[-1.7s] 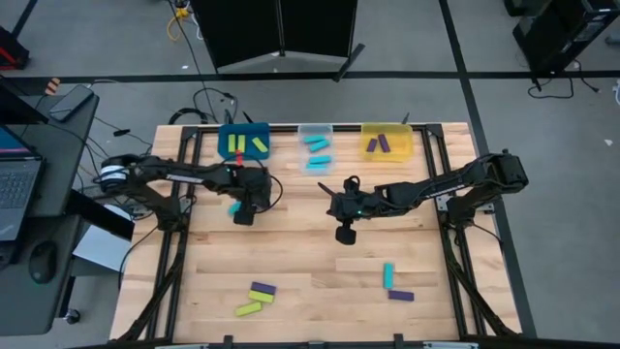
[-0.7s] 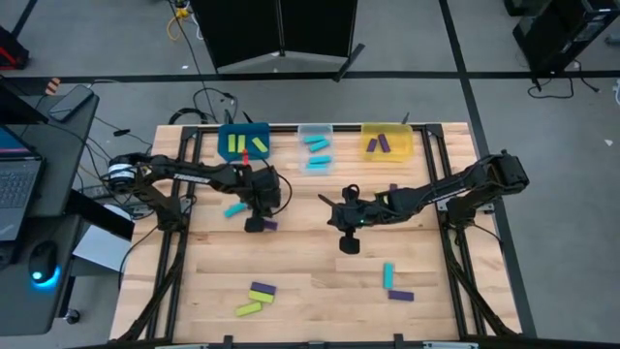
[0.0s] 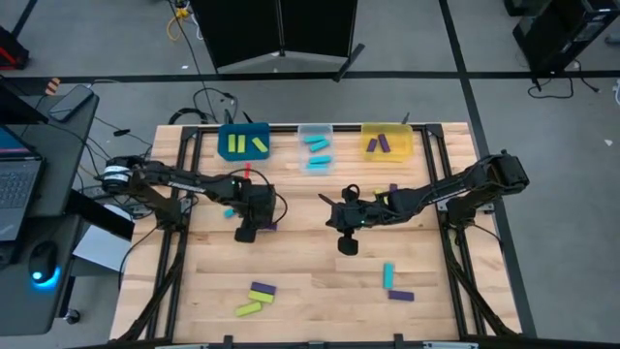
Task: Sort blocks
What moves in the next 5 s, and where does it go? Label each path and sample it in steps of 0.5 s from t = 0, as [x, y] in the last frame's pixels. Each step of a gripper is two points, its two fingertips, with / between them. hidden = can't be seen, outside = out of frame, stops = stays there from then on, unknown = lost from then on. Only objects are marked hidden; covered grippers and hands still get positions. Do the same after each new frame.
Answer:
purple block: [266, 224] [266, 224] [273, 224] [290, 230] [301, 234] [305, 231] [308, 228] [332, 193] hidden hidden hidden
robot's left gripper: [261, 218]/[259, 227] [262, 219]/[260, 229] [263, 221]/[261, 226] [288, 236]/[286, 241] [297, 235]/[295, 238] [301, 232]/[298, 236] [303, 229]/[300, 233] [313, 192]/[312, 204] stops
robot's right gripper: [327, 225]/[327, 224] [326, 226]/[327, 225] [329, 226]/[329, 225] [321, 229]/[321, 224] [312, 233]/[311, 222] [311, 239]/[309, 228] [311, 233]/[310, 228] [337, 195]/[338, 190] [369, 147]/[372, 144] [381, 144]/[384, 142] [379, 149]/[381, 147]

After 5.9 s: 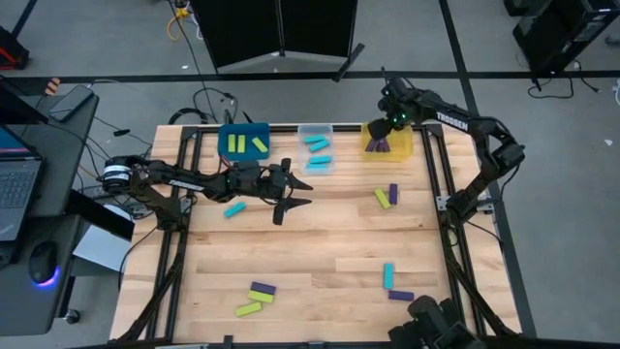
robot's left gripper: [313, 189]/[312, 201] [313, 189]/[312, 201] [313, 189]/[312, 201] [310, 191]/[309, 201] [302, 207]/[301, 214] [297, 223]/[295, 230] [258, 259]/[256, 266] [239, 290]/[239, 297] [243, 308]/[244, 317] [241, 303]/[245, 319] [248, 298]/[251, 313]
robot's right gripper: [380, 131]/[389, 128] [374, 142]/[374, 141] [386, 141]/[387, 141] [377, 149]/[377, 149] [367, 197]/[368, 196] [369, 237]/[370, 236] [367, 240]/[367, 238] [364, 238]/[364, 236] [361, 238]/[361, 236] stops

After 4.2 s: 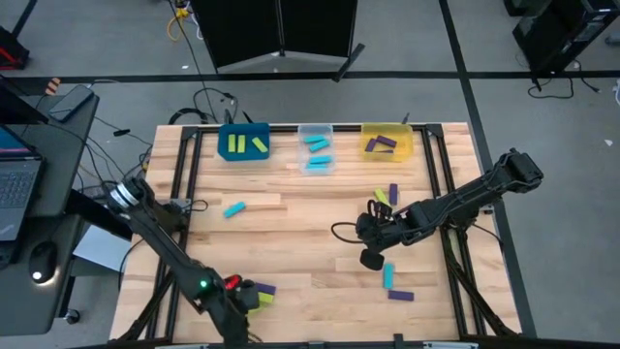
lime green block: [249, 309] [250, 309] [255, 308] [258, 307] hidden hidden hidden [267, 177] [246, 142] stops
robot's left gripper: [248, 312]/[249, 325] [241, 296]/[245, 312] [252, 298]/[253, 311] [253, 298]/[254, 309] [251, 302]/[251, 309] [257, 272]/[258, 279] [284, 244]/[285, 251] [260, 177]/[264, 182] [243, 142]/[247, 145] [245, 143]/[249, 146] [243, 136]/[253, 145]
robot's right gripper: [359, 239]/[360, 237] [359, 240]/[359, 238] [359, 241]/[359, 240] [358, 241]/[358, 240] [358, 241]/[358, 240] [358, 241]/[358, 240] [357, 242]/[357, 241] [355, 236]/[355, 235] [352, 227]/[353, 227] [351, 218]/[351, 217] [350, 215]/[351, 213]

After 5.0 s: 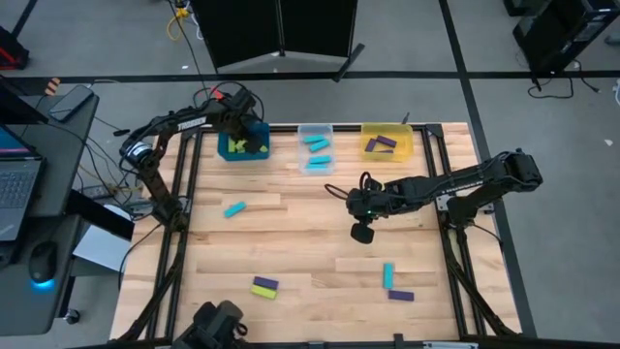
lime green block: hidden hidden hidden [382, 199] [383, 199] [386, 200] hidden [320, 180] [318, 188] [316, 198] [316, 197]
robot's left gripper: [243, 138]/[252, 146] [264, 142]/[271, 150] [278, 164]/[281, 176] [276, 167]/[279, 179] [276, 167]/[279, 179] [276, 167]/[279, 179] [276, 169]/[279, 181] [278, 175]/[280, 185] [296, 188]/[296, 200] [319, 193]/[316, 211] [324, 192]/[321, 208]
robot's right gripper: [350, 215]/[351, 213] [365, 209]/[365, 209] [379, 202]/[381, 200] [375, 201]/[381, 196] [371, 194]/[380, 188] [376, 198]/[384, 193] [377, 199]/[381, 195] [327, 185]/[329, 180] [314, 189]/[315, 182] [314, 199]/[314, 191] [314, 199]/[314, 191]

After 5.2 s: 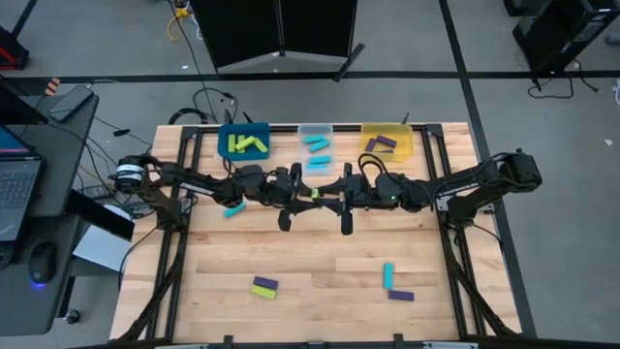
lime green block: [316, 197] [314, 193] [294, 164] [249, 136] [246, 141] [243, 145] [241, 148] hidden [241, 147] stops
robot's left gripper: [323, 196]/[322, 203] [322, 191]/[322, 198] [300, 164]/[300, 170] [250, 136]/[253, 141] [250, 142]/[253, 147] [248, 148]/[251, 154] [258, 140]/[263, 154] [262, 199]/[259, 215] [261, 250]/[256, 266] [261, 263]/[256, 279] [268, 272]/[262, 287]
robot's right gripper: [314, 199]/[314, 191] [315, 189]/[317, 175] [331, 173]/[333, 166] [329, 176]/[330, 175] [329, 177]/[329, 176] [329, 177]/[329, 176] [329, 178]/[330, 177] [330, 181]/[331, 180] [329, 188]/[330, 187] stops

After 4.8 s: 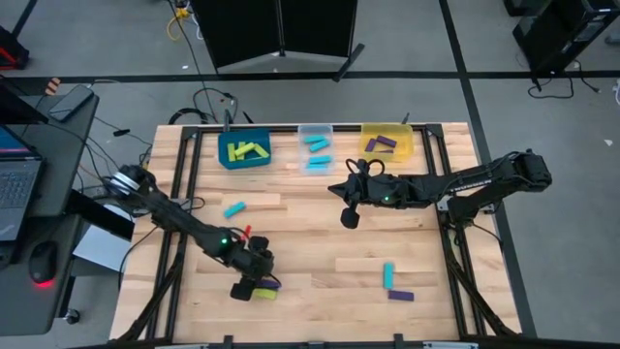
purple block: [267, 284] [269, 281] [271, 278] [273, 275] [287, 245] [300, 218] [314, 204] [322, 195] [325, 191] [361, 160] hidden
robot's left gripper: [266, 268]/[261, 284] [270, 265]/[266, 281] [269, 265]/[264, 281] [269, 265]/[266, 277] [269, 261]/[268, 267] [298, 210]/[299, 216] [315, 192]/[317, 198] [318, 192]/[320, 198] [317, 189]/[320, 199] [306, 187]/[311, 202] [301, 186]/[306, 201]
robot's right gripper: [329, 189]/[329, 188] [329, 190]/[329, 188] [329, 190]/[330, 188] [329, 190]/[330, 189] [330, 194]/[330, 193] [332, 208]/[333, 206] [328, 200]/[333, 193] [326, 198]/[330, 192] [328, 194]/[329, 191] [358, 164]/[361, 161] [381, 138]/[385, 137]

